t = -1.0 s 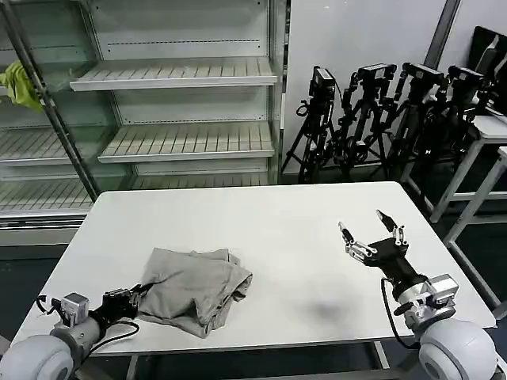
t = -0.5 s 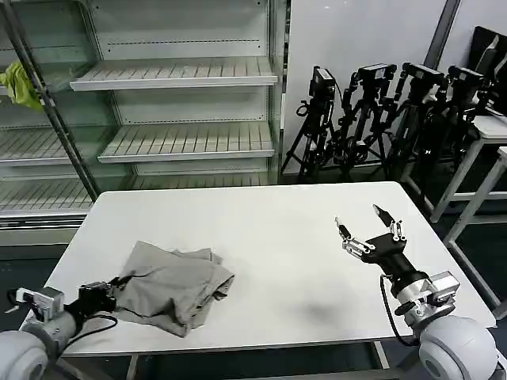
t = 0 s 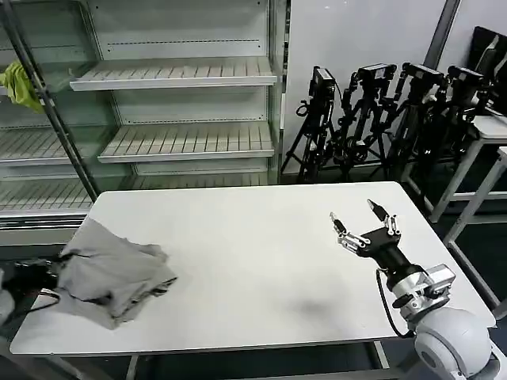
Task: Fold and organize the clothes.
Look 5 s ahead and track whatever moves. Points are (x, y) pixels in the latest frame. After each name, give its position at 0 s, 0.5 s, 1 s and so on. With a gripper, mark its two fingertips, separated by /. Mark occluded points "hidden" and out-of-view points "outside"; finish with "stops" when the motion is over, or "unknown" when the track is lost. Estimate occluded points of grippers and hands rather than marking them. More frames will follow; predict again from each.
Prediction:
gray shirt with orange trim: (114, 274) (56, 248) (67, 254) (107, 267) (136, 271) (167, 276) (193, 280) stops
robot's left gripper: (69, 249)/(70, 250) (10, 207)/(12, 208) (58, 230)/(60, 231) (128, 259)/(130, 260) (172, 263)/(177, 266) (191, 241)/(216, 257) (199, 228)/(226, 245) (169, 220)/(198, 238) (115, 221)/(148, 237) (97, 229)/(132, 244) (91, 234)/(127, 249)
robot's right gripper: (336, 212)/(367, 201) (335, 211)/(366, 201) (341, 220)/(373, 210) (346, 226)/(376, 217) (343, 232)/(374, 223) (341, 234)/(371, 225) (334, 233)/(363, 224) (299, 244)/(326, 237) (244, 276)/(270, 268) (222, 277)/(248, 272) (222, 270)/(247, 270)

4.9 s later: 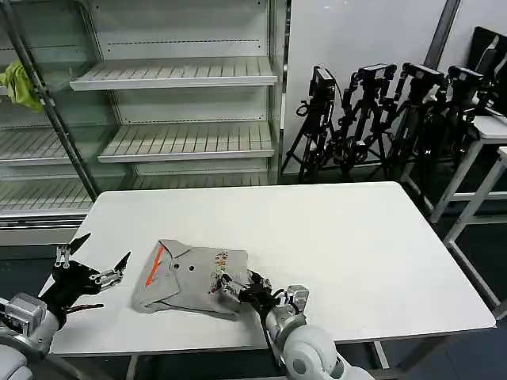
gray shirt with orange trim: (193, 280) (193, 280) (211, 276) (229, 272) (249, 268) (269, 264) stops
robot's left gripper: (93, 234)/(128, 248) (89, 236)/(125, 251) (89, 240)/(125, 254) (97, 239)/(133, 254) (104, 240)/(139, 254) (110, 239)/(144, 253) (109, 223)/(145, 235) (94, 186)/(132, 196) (94, 171)/(132, 180) (104, 177)/(140, 186) (104, 180)/(139, 188)
robot's right gripper: (222, 272)/(246, 271) (234, 270)/(235, 270) (240, 263)/(240, 263) (264, 255)/(264, 255) (295, 244)/(298, 243) (302, 239)/(327, 231) (325, 218)/(353, 208) (385, 184)/(425, 175) (405, 182)/(450, 171) (387, 194)/(428, 181) (380, 194)/(419, 181)

